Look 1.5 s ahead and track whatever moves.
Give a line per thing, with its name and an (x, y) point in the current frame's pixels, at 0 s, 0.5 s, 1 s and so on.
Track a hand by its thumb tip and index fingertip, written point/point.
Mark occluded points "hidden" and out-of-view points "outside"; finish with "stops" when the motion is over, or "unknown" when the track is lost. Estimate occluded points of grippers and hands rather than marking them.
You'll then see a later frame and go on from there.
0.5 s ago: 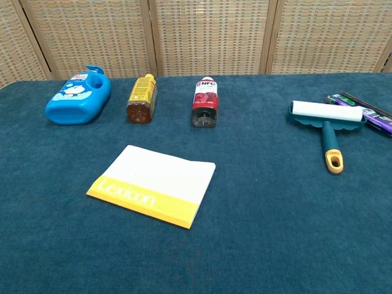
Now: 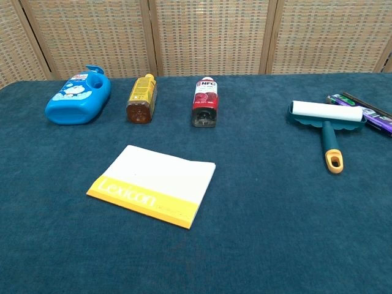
robot hand: outside (38, 173)/(81, 135) (99, 185)/(138, 171) (111, 190)/(146, 179)

